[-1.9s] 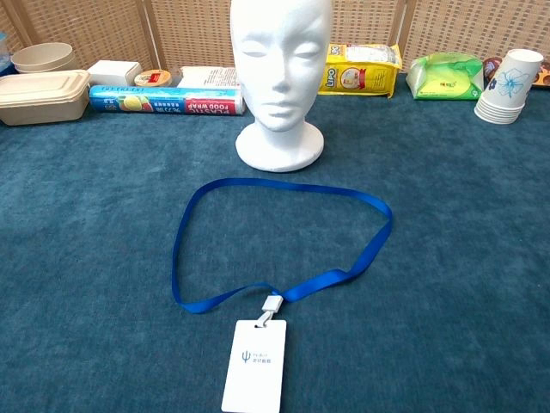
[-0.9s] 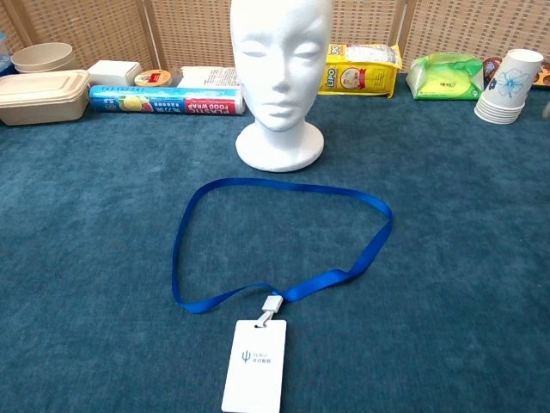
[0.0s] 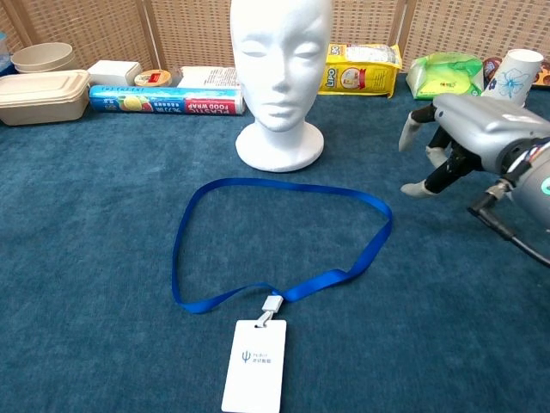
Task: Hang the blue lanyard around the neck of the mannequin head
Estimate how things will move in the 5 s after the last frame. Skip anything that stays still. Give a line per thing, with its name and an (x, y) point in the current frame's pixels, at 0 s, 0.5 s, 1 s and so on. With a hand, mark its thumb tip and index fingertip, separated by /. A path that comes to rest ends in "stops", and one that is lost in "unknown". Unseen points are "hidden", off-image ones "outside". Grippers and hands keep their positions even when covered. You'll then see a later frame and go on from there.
left robot hand: outside outside outside outside outside outside outside outside (37, 128)/(13, 117) (110, 130)/(83, 123) (153, 150)/(136, 145)
right robot hand: (402, 189)/(402, 150) (377, 205)/(380, 173) (370, 203)/(376, 179) (369, 205)/(376, 185) (371, 201)/(377, 190) (371, 201)/(377, 194) (370, 200)/(376, 196) (369, 200)/(375, 196) (361, 202)/(366, 198) (357, 204)/(362, 201) (359, 206)/(364, 203)

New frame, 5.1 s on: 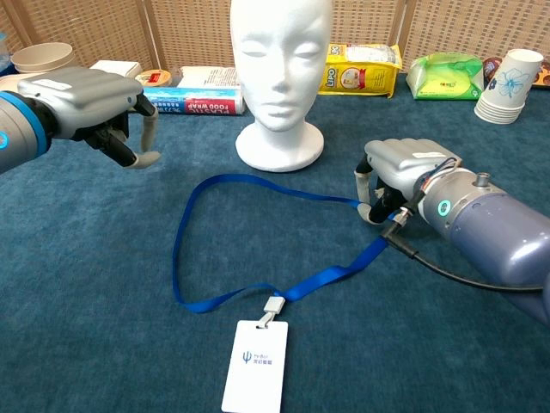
blue lanyard with white badge: (272, 283) (273, 284) (274, 284) (274, 284) (275, 284) (275, 285) (275, 285) (274, 284) (272, 277) (269, 239) (275, 168)
left robot hand: (159, 155)/(145, 150) (175, 176)/(166, 165) (194, 187)/(184, 175) (208, 192)/(197, 182) (206, 196)/(195, 187) (203, 194)/(194, 188) (203, 193)/(196, 188) (203, 187)/(194, 182) (193, 167)/(182, 163) (173, 92)/(159, 89) (165, 30)/(150, 28)
right robot hand: (359, 206)/(364, 203) (361, 207)/(366, 204) (363, 208)/(368, 205) (363, 209)/(369, 206) (364, 211)/(370, 206) (366, 212)/(371, 207) (367, 212)/(372, 208) (365, 211)/(370, 207) (356, 200)/(361, 196) (359, 126)/(363, 120) (373, 59)/(376, 52)

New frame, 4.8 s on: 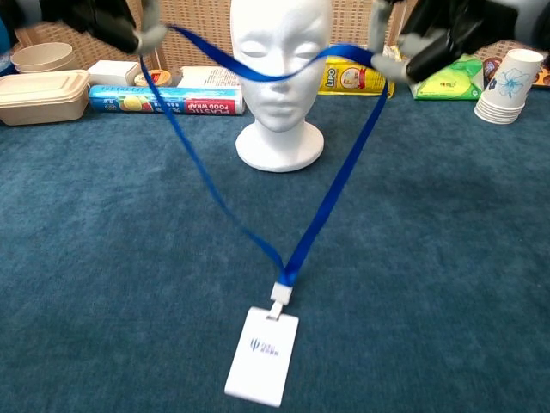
blue lanyard with white badge: (270, 203) (284, 116) (284, 105) (282, 92) (289, 85) (294, 84) (294, 87) (294, 89) (285, 138) (287, 154) (289, 163)

